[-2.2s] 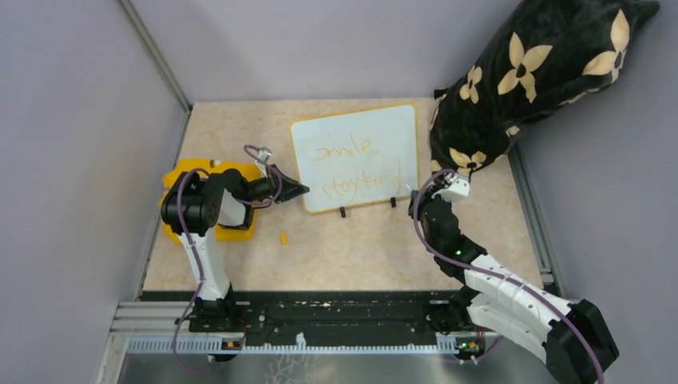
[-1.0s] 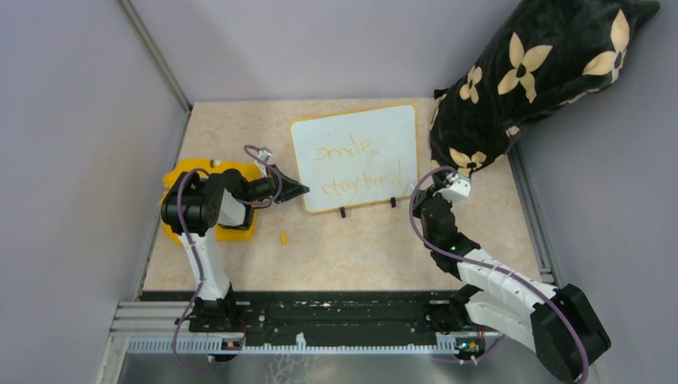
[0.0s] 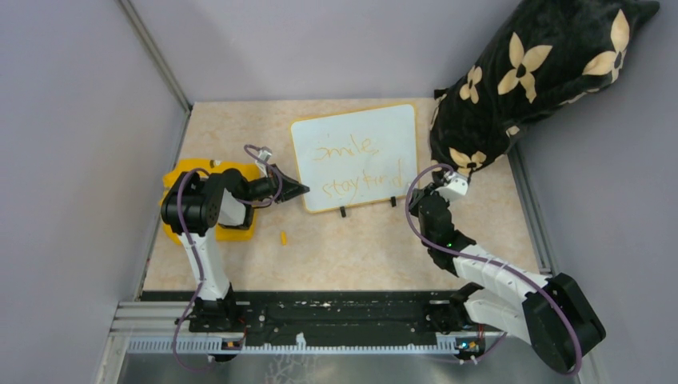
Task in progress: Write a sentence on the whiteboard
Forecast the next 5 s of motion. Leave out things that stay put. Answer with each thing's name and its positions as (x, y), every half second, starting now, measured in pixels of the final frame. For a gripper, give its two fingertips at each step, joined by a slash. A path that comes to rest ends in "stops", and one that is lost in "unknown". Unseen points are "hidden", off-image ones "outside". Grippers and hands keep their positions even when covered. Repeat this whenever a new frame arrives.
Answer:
robot's left gripper: (308, 187)/(308, 187) (308, 187)/(308, 187) (308, 187)/(308, 187) (308, 187)/(308, 187) (308, 187)/(308, 187) (307, 184)/(309, 189) (289, 169)/(298, 178) (244, 167)/(264, 160) (259, 212)/(280, 202) (268, 238)/(294, 228) (272, 238)/(296, 232)

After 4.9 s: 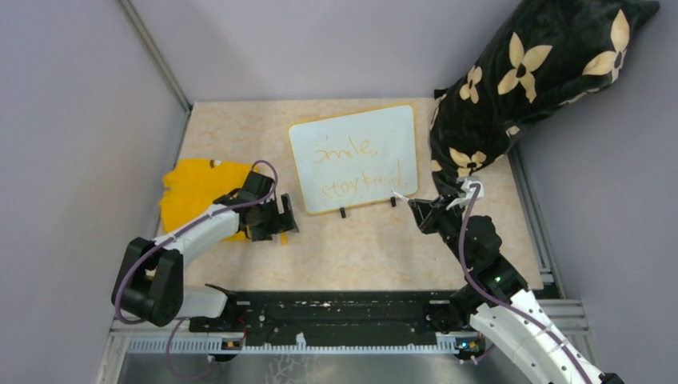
white marker pen: (410, 203) (410, 202) (411, 203) (411, 203) (402, 199) (371, 185) (346, 189) (333, 190) (326, 189) stops
yellow marker cap: (283, 238) (283, 238) (283, 238) (281, 239) (283, 224) (292, 174) (290, 150) (290, 150) (292, 153) stops
robot's left gripper: (272, 237)/(297, 230) (274, 239)/(292, 237) (275, 238)/(286, 236) (278, 237)/(284, 237) (279, 224)/(279, 224) (287, 161)/(287, 161) (289, 146)/(289, 146) (289, 148)/(289, 148) (291, 146)/(291, 146) stops
robot's right gripper: (412, 199)/(414, 199) (412, 199)/(414, 199) (412, 200)/(414, 200) (413, 200)/(415, 199) (413, 200)/(415, 200) (378, 177)/(380, 176) (349, 194)/(351, 192) (338, 192)/(341, 190) (330, 196)/(333, 194) stops

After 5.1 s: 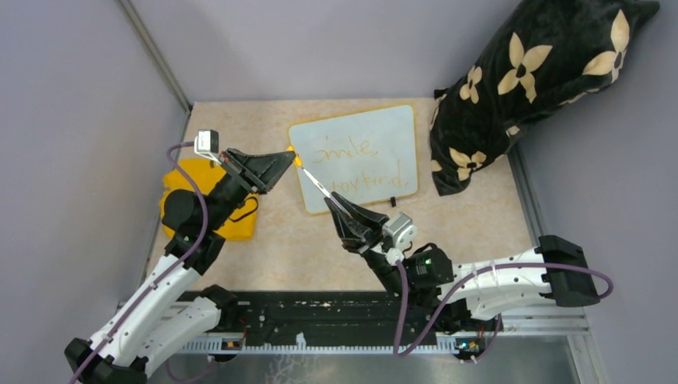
white marker pen: (322, 189) (323, 188) (319, 186) (316, 185) (313, 180) (312, 175) (307, 169) (298, 172) (312, 196) (327, 221) (337, 240)
yellow marker cap: (295, 156) (296, 158) (296, 158) (297, 155) (297, 150) (297, 143) (295, 137) (281, 143) (295, 173) (309, 204) (322, 227)
robot's left gripper: (293, 151)/(293, 151) (294, 153)/(294, 153) (296, 155)/(296, 155) (298, 150)/(298, 150) (298, 150)/(298, 150) (301, 144)/(301, 144) (302, 141)/(302, 141) (289, 147)/(289, 147) (305, 187)/(300, 192) (264, 193)/(275, 194) (265, 200)/(287, 198)
robot's right gripper: (329, 195)/(331, 193) (330, 194)/(332, 192) (326, 193)/(329, 191) (315, 187)/(318, 186) (310, 179)/(313, 177) (308, 173)/(311, 171) (304, 167)/(308, 166) (297, 169)/(300, 167) (314, 186)/(316, 184) (337, 212)/(340, 210) (341, 243)/(343, 241)

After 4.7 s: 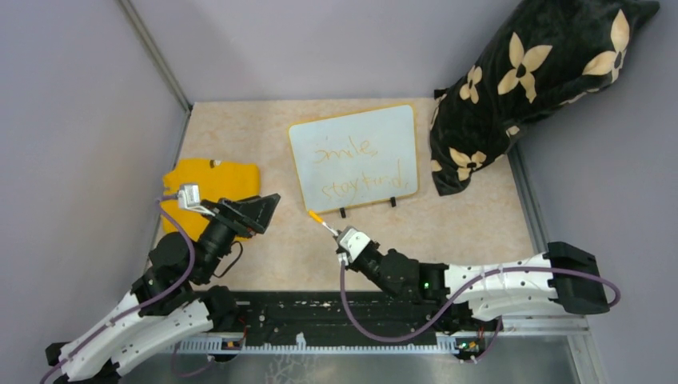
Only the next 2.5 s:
white marker pen: (333, 231) (340, 245) (353, 250) stops
yellow marker cap: (315, 216) (327, 234) (342, 237) stops
robot's left gripper: (261, 197)/(279, 195) (269, 201)/(292, 199) (277, 206)/(302, 204) (282, 209)/(308, 208) (279, 205)/(306, 203) (279, 200)/(306, 195)
robot's right gripper: (335, 233)/(337, 231) (344, 250)/(346, 248) (355, 252)/(357, 250) (354, 251)/(362, 246) (350, 239)/(377, 224) (381, 198)/(414, 189)

